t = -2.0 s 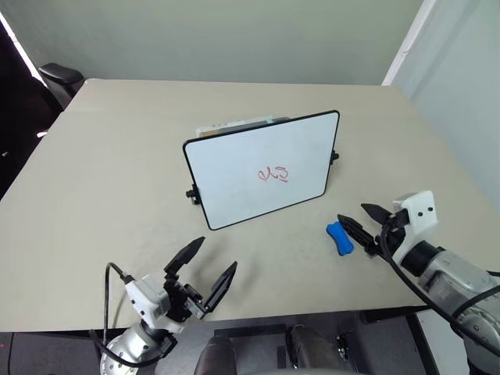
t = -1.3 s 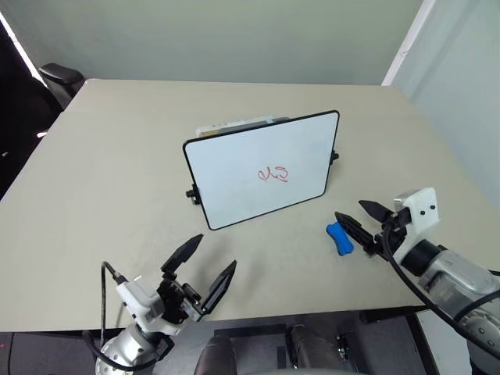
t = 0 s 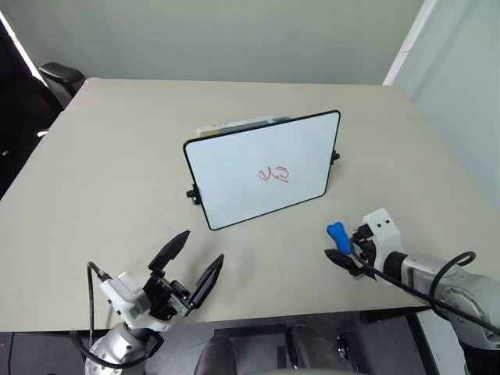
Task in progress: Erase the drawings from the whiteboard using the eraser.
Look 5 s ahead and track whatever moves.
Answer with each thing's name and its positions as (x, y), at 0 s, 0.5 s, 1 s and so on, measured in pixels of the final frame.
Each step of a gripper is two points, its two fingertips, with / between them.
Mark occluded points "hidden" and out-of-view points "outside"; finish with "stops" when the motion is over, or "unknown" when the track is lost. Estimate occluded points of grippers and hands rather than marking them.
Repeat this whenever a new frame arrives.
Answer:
blue bone-shaped eraser: (340, 238) (340, 237) (334, 216) (304, 183) (287, 170) (288, 186) (292, 171) (295, 189) (291, 185) (283, 183) (272, 169)
right gripper: (325, 250)/(351, 237) (332, 249)/(346, 241) (334, 223)/(345, 218) (306, 193)/(315, 187) (290, 180)/(299, 174) (291, 195)/(299, 188) (295, 180)/(303, 173) (298, 197)/(306, 190) (295, 194)/(303, 187) (286, 192)/(295, 185) (276, 178)/(285, 170)

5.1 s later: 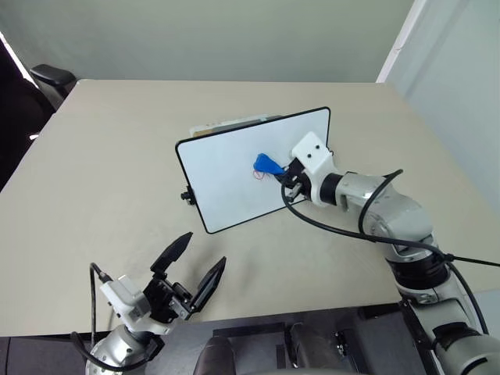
blue bone-shaped eraser: (270, 166) (278, 191) (263, 160) (263, 161) (267, 169) (276, 177) (298, 188) (274, 173) (322, 184) (341, 213) (338, 224)
left gripper: (192, 232)/(226, 256) (191, 230)/(224, 255) (190, 230)/(223, 254) (190, 231)/(223, 254) (190, 231)/(223, 255) (191, 232)/(224, 256) (192, 234)/(225, 259) (194, 236)/(227, 261) (197, 235)/(230, 261) stops
right gripper: (274, 175)/(283, 167) (282, 199)/(290, 191) (268, 168)/(276, 160) (268, 169)/(277, 161) (273, 176)/(281, 168) (281, 184)/(288, 176) (302, 195)/(309, 187) (280, 181)/(287, 173) (323, 195)/(333, 188) (339, 221)/(352, 216) (330, 207)/(351, 196)

